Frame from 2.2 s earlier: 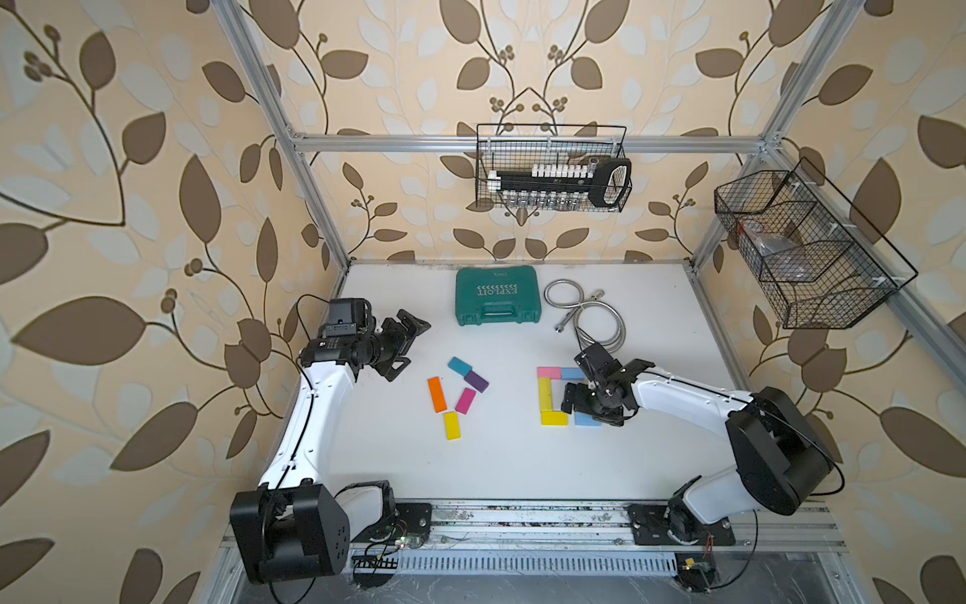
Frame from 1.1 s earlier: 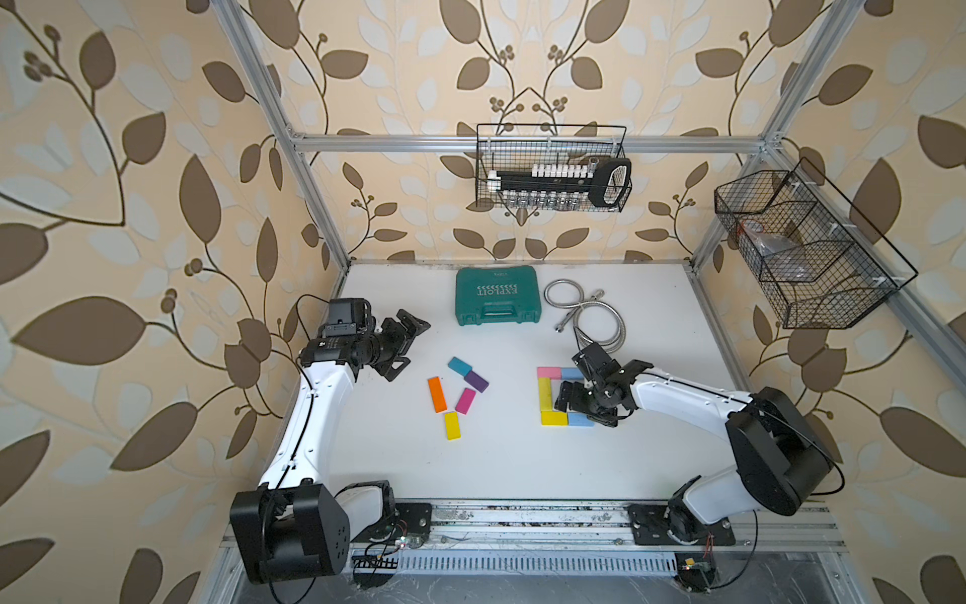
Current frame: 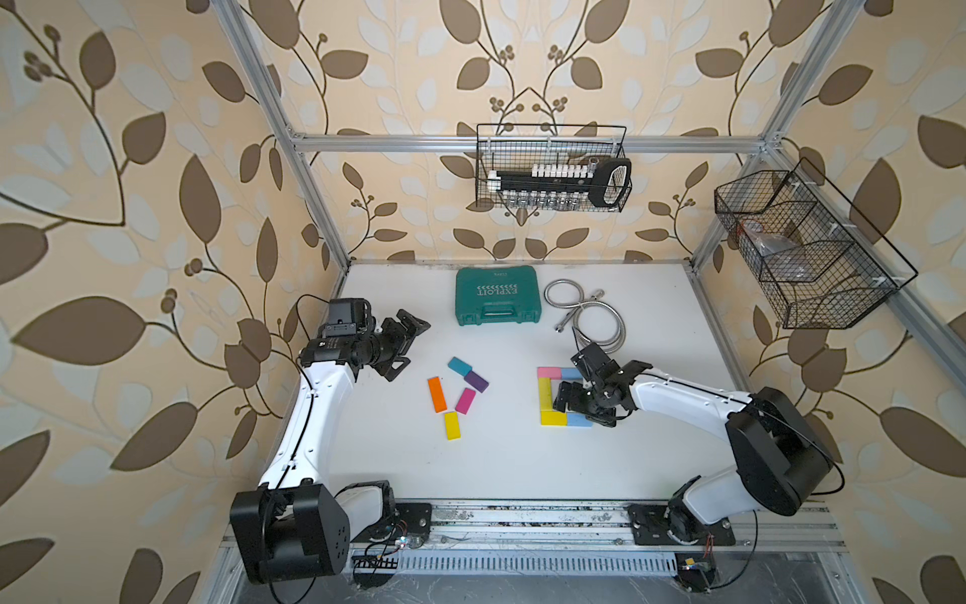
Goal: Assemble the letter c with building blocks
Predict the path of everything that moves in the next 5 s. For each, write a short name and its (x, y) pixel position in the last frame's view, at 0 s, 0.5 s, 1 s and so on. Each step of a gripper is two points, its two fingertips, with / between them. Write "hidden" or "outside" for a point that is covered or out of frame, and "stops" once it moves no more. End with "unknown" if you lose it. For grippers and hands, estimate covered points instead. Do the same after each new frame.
robot's right gripper: (556, 408)/(590, 419) (555, 408)/(590, 419) (553, 358)/(588, 365) (473, 370)/(496, 362) (467, 389)/(486, 376) (469, 389)/(488, 377) (473, 384)/(483, 378) (488, 373)/(495, 372) (482, 375)/(487, 380) (475, 364)/(497, 375) (477, 372)/(500, 359)

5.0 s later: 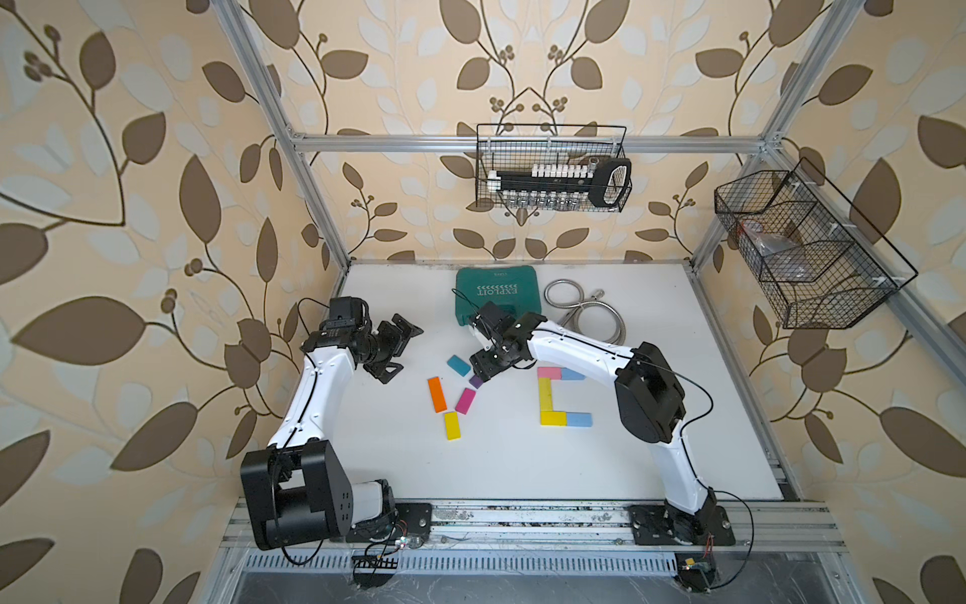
robot's right gripper: (477, 372)/(500, 359) (475, 387)/(496, 370) (472, 386)/(491, 370) (476, 375)/(494, 369) (484, 372)/(503, 375) (488, 375)/(507, 377) (487, 378)/(507, 379) (484, 378)/(509, 380) (469, 377)/(494, 369) (463, 419)/(482, 398) (458, 417)/(475, 396)

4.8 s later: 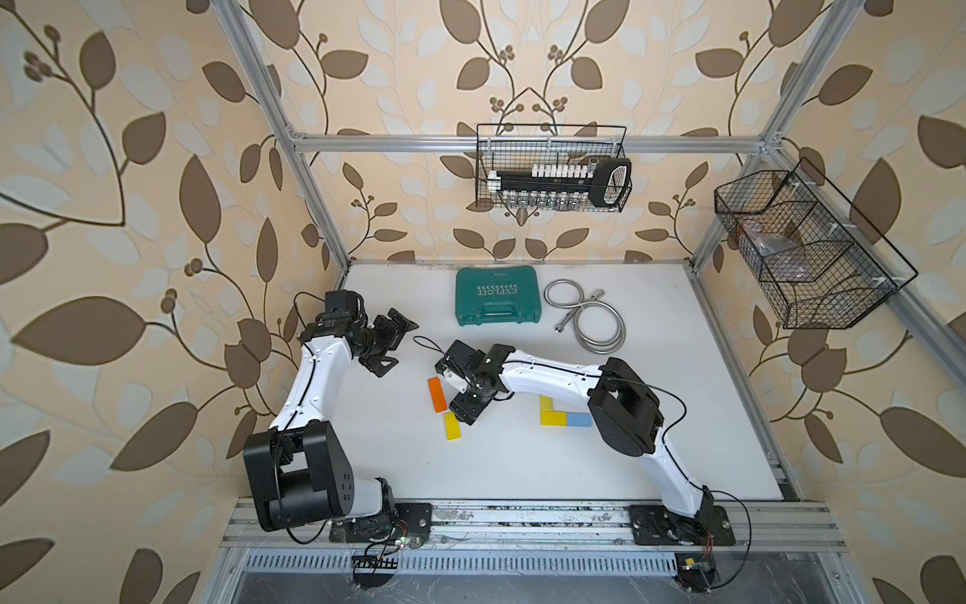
robot's right gripper: (459, 418)/(477, 397) (455, 415)/(472, 394) (459, 414)/(472, 390) (457, 411)/(467, 386) (459, 409)/(465, 391) (454, 392)/(466, 377) (474, 391)/(491, 380) (514, 362)/(533, 357) (519, 365)/(538, 359) (512, 370)/(530, 364) (507, 372)/(526, 368)

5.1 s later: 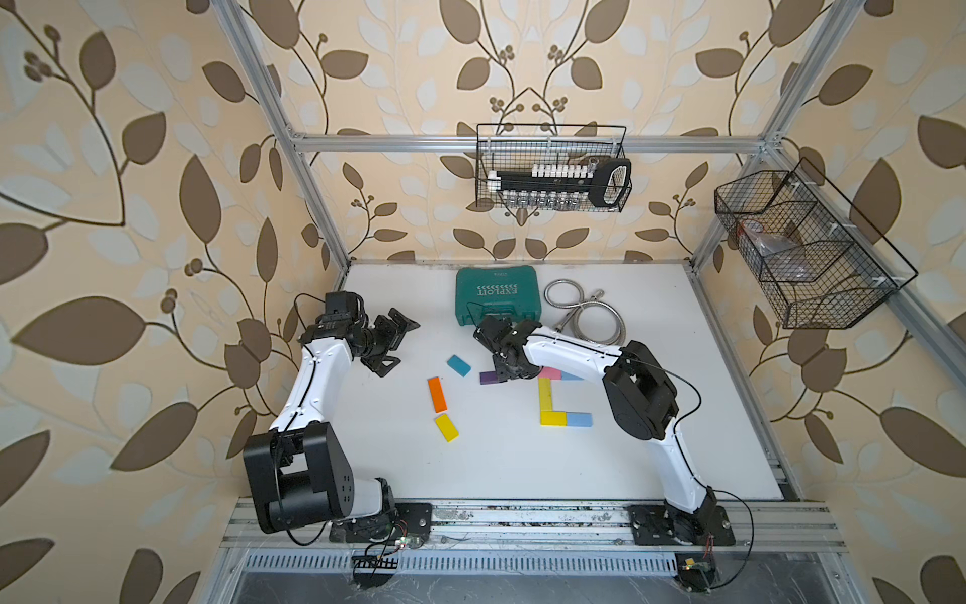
robot's left gripper: (400, 359)/(418, 325) (400, 359)/(418, 325) (400, 359)/(418, 325) (400, 359)/(418, 325) (400, 358)/(418, 325) (400, 358)/(418, 324) (400, 358)/(418, 324) (400, 358)/(418, 324) (396, 356)/(415, 323) (372, 355)/(388, 320) (370, 351)/(385, 316)
robot's right gripper: (506, 372)/(525, 368) (505, 377)/(525, 374) (503, 376)/(528, 374) (505, 380)/(532, 379) (498, 377)/(527, 377) (494, 376)/(522, 378) (493, 376)/(521, 378) (492, 376)/(520, 378) (482, 368)/(512, 366) (428, 392)/(453, 383) (428, 399)/(450, 388)

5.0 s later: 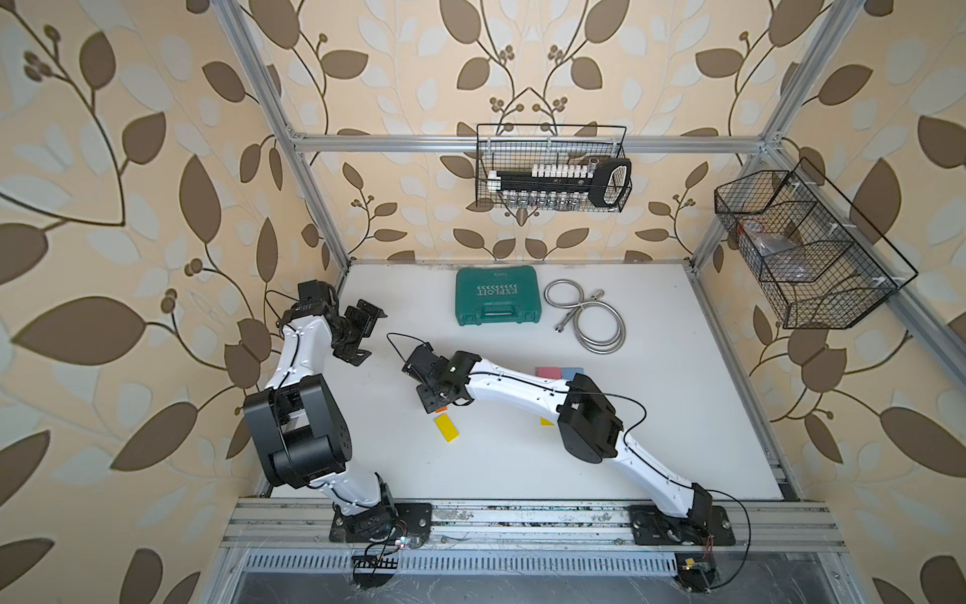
orange block: (436, 394) (436, 394) (458, 398) (480, 402) (481, 409) (480, 409) stops
robot's left gripper: (371, 351)/(385, 316) (374, 356)/(388, 321) (377, 357)/(391, 321) (389, 357)/(404, 322) stops
robot's right gripper: (428, 399)/(449, 388) (431, 398)/(440, 394) (435, 379)/(440, 377) (476, 400)/(482, 400) (478, 408)/(485, 409) (475, 409)/(488, 410) (473, 413)/(485, 414) (475, 412)/(485, 413) stops

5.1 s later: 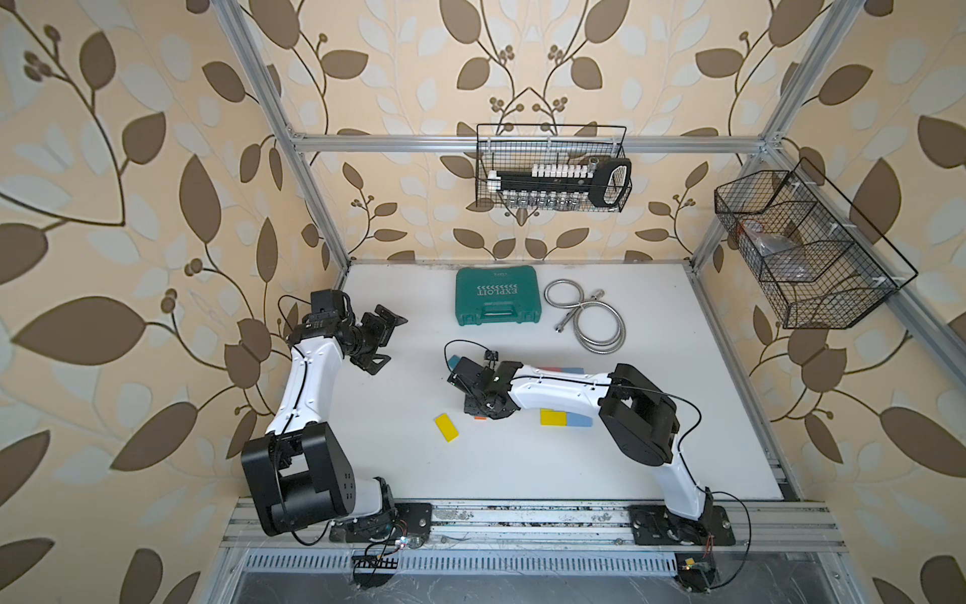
robot's left gripper: (390, 356)/(406, 321) (390, 356)/(406, 321) (390, 356)/(406, 321) (392, 358)/(410, 323) (394, 375)/(415, 341) stops
robot's right gripper: (476, 405)/(487, 406) (474, 405)/(486, 406) (466, 402)/(490, 403) (465, 398)/(503, 393) (468, 409)/(503, 398) (466, 423)/(501, 408) (462, 430)/(497, 412) (472, 431)/(507, 412) (479, 420)/(513, 404) stops

